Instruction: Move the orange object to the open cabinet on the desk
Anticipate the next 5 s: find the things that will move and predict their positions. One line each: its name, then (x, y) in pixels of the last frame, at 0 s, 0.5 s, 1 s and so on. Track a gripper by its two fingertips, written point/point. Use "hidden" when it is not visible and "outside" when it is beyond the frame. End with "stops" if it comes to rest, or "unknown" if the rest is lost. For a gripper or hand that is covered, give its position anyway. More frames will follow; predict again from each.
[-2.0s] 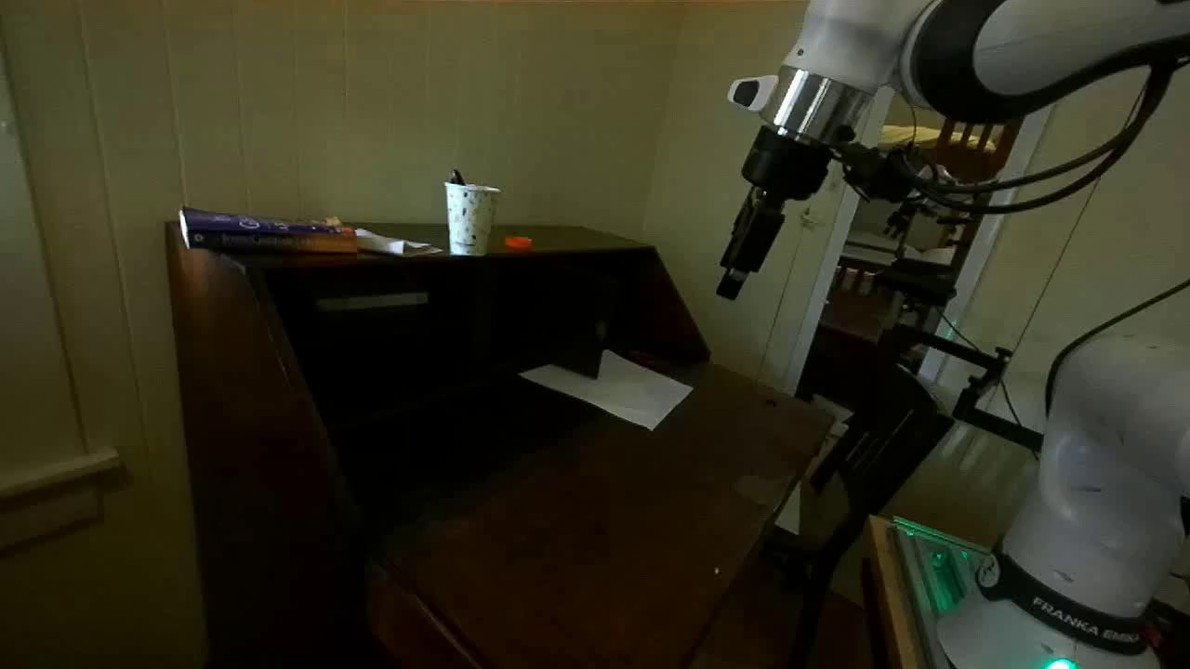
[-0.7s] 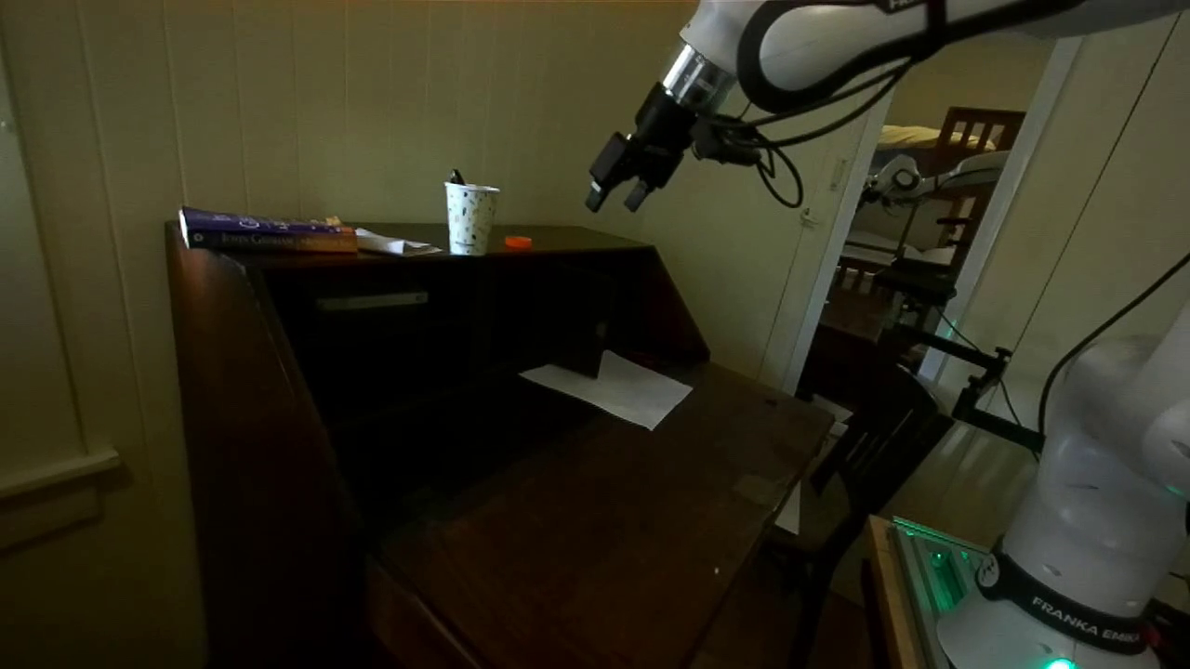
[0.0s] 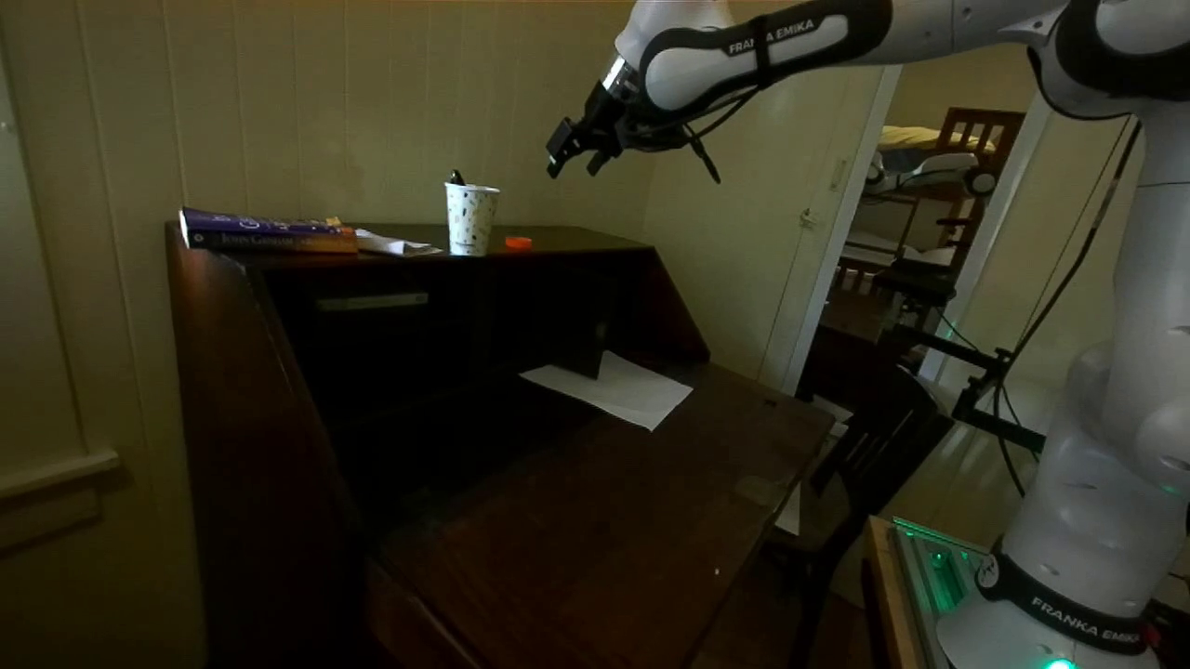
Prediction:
small orange object: (519, 243) (519, 243) (519, 243) (519, 243) (519, 243) (519, 243) (527, 244) (538, 248) (547, 254) (557, 260) (613, 266)
gripper: (589, 172)/(552, 174) (588, 174)/(550, 175) (581, 213)/(537, 210) (568, 232)/(525, 222) (564, 244)/(524, 231) (561, 253)/(528, 242) (553, 252)/(533, 245) (553, 246)/(552, 246) (548, 237)/(547, 237) (556, 259)/(555, 259) (618, 277)/(618, 277)

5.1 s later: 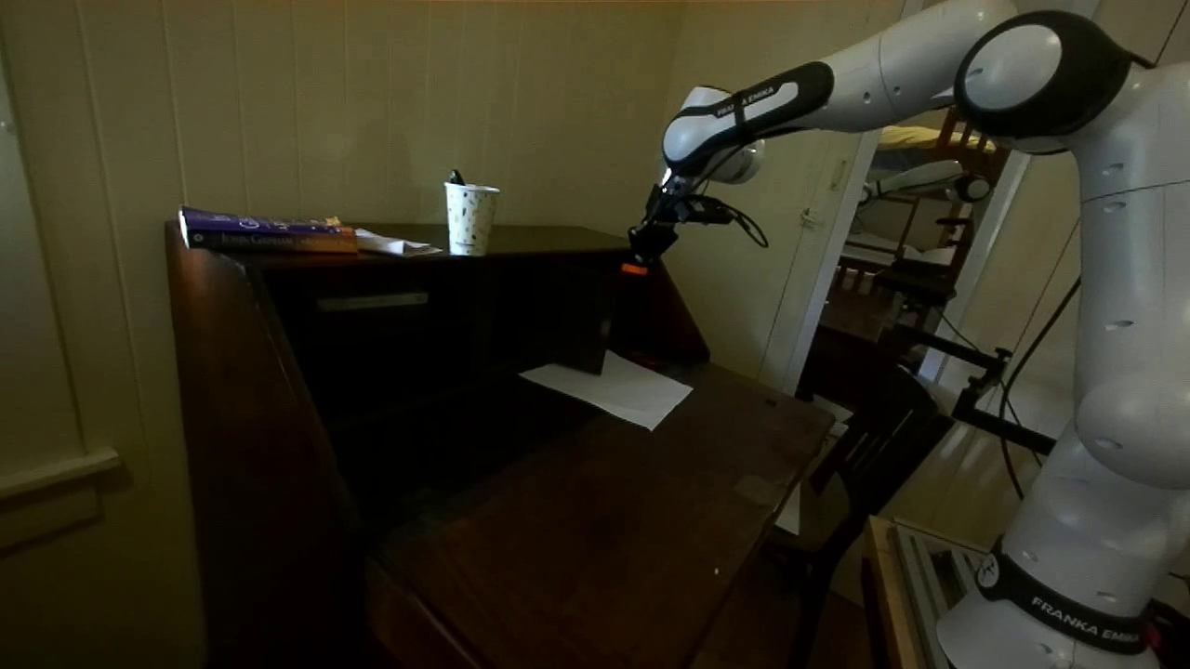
small orange object: (634, 268) (648, 288) (631, 292) (628, 287) (614, 284) (575, 288) (588, 308) (603, 328) (619, 349) (587, 349) (571, 337)
dark wooden cabinet door: (573, 320) (573, 320) (573, 320) (573, 320) (567, 322) (546, 323) stops
gripper: (639, 272)/(638, 272) (659, 288)/(659, 288) (636, 294)/(635, 294) (637, 288)/(636, 288) (609, 290)/(608, 290) (580, 292)/(579, 292) (624, 296)/(624, 295) (636, 329)/(636, 328) (627, 353)/(626, 353) (590, 351)/(590, 351) (580, 341)/(579, 340)

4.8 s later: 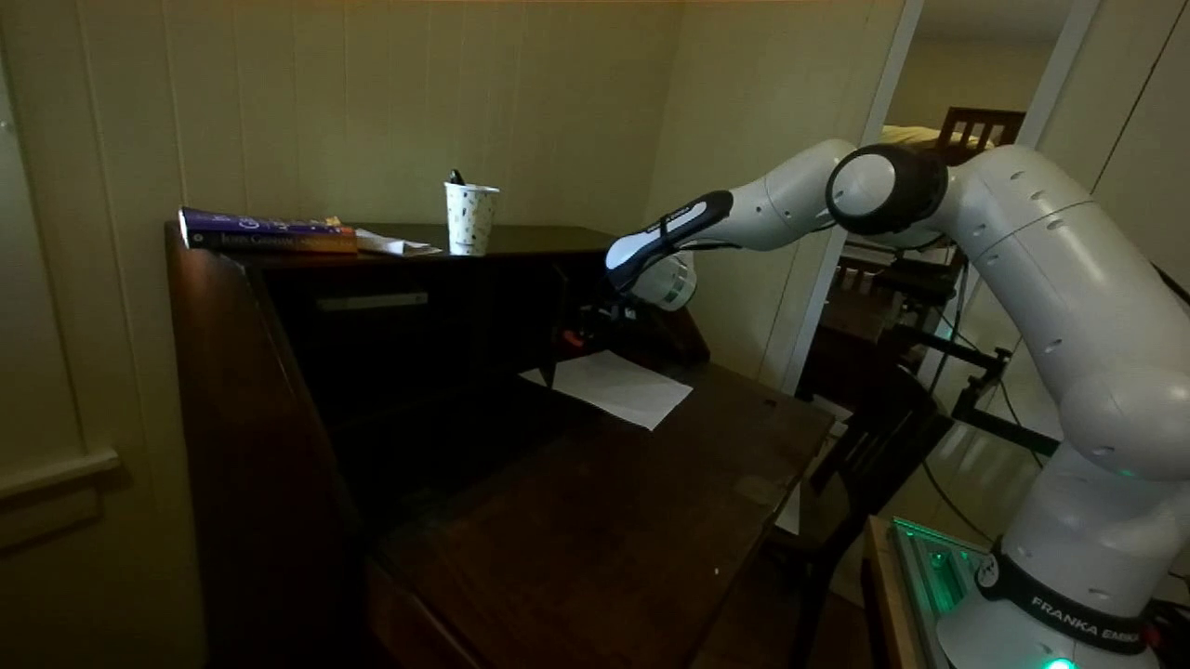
gripper: (580, 342)/(579, 342) (575, 334)/(574, 334) (564, 333)/(564, 333) (565, 326)/(558, 325) (568, 325)/(558, 324) (590, 309)/(580, 309) (611, 290)/(601, 290) (660, 242)/(651, 243) (686, 207)/(679, 209) (673, 218)/(668, 220) (702, 205)/(688, 214)

